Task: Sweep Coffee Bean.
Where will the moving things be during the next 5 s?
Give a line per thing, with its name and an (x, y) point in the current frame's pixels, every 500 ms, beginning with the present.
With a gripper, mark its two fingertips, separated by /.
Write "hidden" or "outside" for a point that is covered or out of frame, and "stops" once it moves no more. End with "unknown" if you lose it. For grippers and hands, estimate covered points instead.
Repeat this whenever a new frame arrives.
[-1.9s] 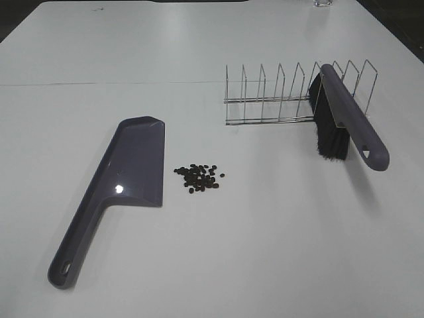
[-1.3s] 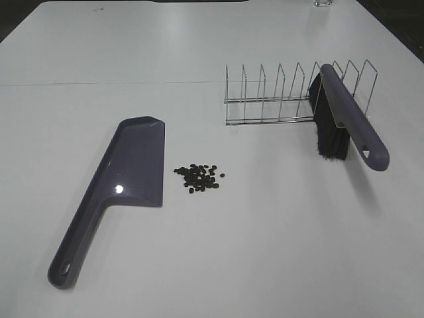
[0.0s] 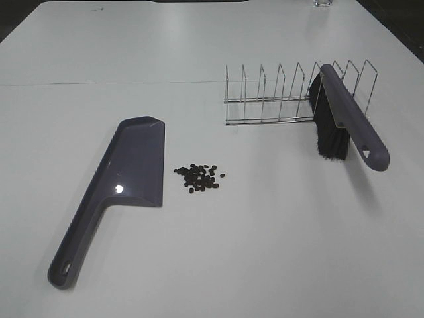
left gripper: outside outside outside outside outside outside outside (0, 178)/(17, 179) (15, 194)/(68, 197) (34, 210)/(105, 215) (46, 218)/(115, 222)

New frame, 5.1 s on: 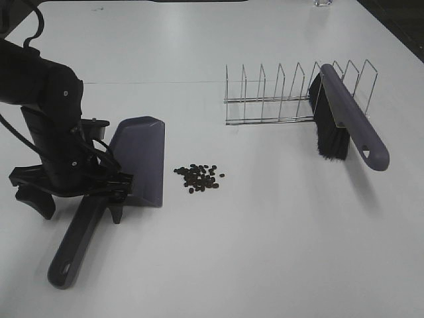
purple-gray dustpan: (118, 186) (114, 185) (109, 182) (102, 177) (101, 176) (103, 174) (105, 171) (111, 164) (120, 163) stops
left gripper: (49, 219)/(117, 223) (70, 219)/(97, 223) (66, 215)/(91, 218) (56, 206)/(83, 211) (55, 203)/(82, 208) (56, 200)/(84, 206) (58, 197)/(86, 202) (65, 190)/(93, 195) (74, 187)/(102, 193) stops
right gripper: outside outside outside outside outside outside outside outside (404, 102)/(421, 113) (343, 79)/(395, 87) (305, 111)/(354, 110)

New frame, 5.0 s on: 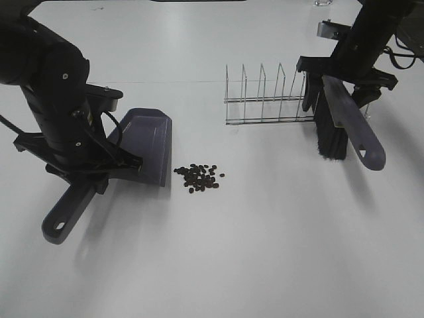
purple-gray dustpan: (119, 164) (119, 164) (120, 161) (122, 171) (127, 188) (124, 197) (119, 198) stops
purple-gray brush with black bristles: (342, 119) (344, 119) (351, 123) (371, 95) (374, 101) (361, 122) (341, 155) (281, 184) (212, 194) (183, 192) (187, 180)
left gripper: (74, 187)/(102, 193) (74, 187)/(102, 193) (76, 186)/(104, 191) (76, 196)/(105, 202) (78, 217)/(106, 224) (75, 231)/(102, 239) (69, 232)/(95, 241) stops
right gripper: (305, 111)/(354, 110) (323, 120)/(345, 119) (329, 126)/(350, 124) (349, 100)/(374, 99) (351, 106)/(377, 104) (335, 128)/(361, 125) (313, 158)/(338, 154) (256, 182)/(281, 179) (194, 183)/(219, 184) (169, 177)/(193, 180) (169, 171)/(194, 172)

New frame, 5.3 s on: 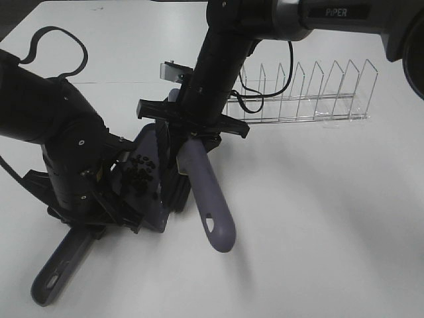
purple-gray brush with black bristles: (189, 172) (250, 156) (284, 143) (273, 146) (291, 145) (333, 140) (366, 139) (354, 139) (342, 140) (333, 133) (326, 123)
right gripper: (170, 166)/(195, 166) (227, 157)/(250, 152) (257, 147)/(279, 139) (246, 149)/(271, 144) (264, 147)/(289, 144) (305, 143)/(330, 139) (341, 143)/(365, 139) (330, 142)/(353, 138) (319, 141)/(341, 137) (312, 134)/(333, 131) (306, 124)/(327, 121)

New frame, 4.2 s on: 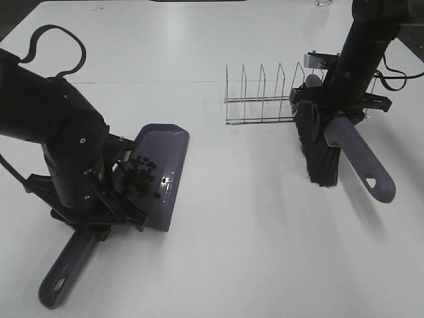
purple-gray dustpan: (124, 197) (124, 197) (124, 197) (123, 198) (122, 199) (121, 197) (124, 178) (127, 160) (132, 161) stops
purple-gray brush with black bristles: (337, 140) (330, 129) (323, 119) (317, 119) (318, 118) (319, 118) (321, 118) stops
pile of dark coffee beans: (138, 176) (138, 176) (138, 176) (138, 176) (137, 177) (136, 175) (135, 159) (135, 144) (137, 146) stops
left gripper: (76, 231)/(103, 240) (76, 231)/(103, 240) (76, 231)/(103, 240) (75, 232)/(103, 241) (73, 233)/(101, 242) (73, 231)/(100, 240) (78, 211)/(104, 218) (82, 193)/(110, 199) (86, 193)/(124, 200) (86, 180)/(130, 188) outside
right gripper: (315, 140)/(337, 137) (309, 130)/(331, 127) (304, 119)/(325, 117) (287, 96)/(325, 96) (289, 80)/(327, 83) (293, 68)/(331, 73) (304, 72)/(347, 79) (316, 76)/(363, 84) (328, 74)/(377, 82) (334, 73)/(385, 81) outside

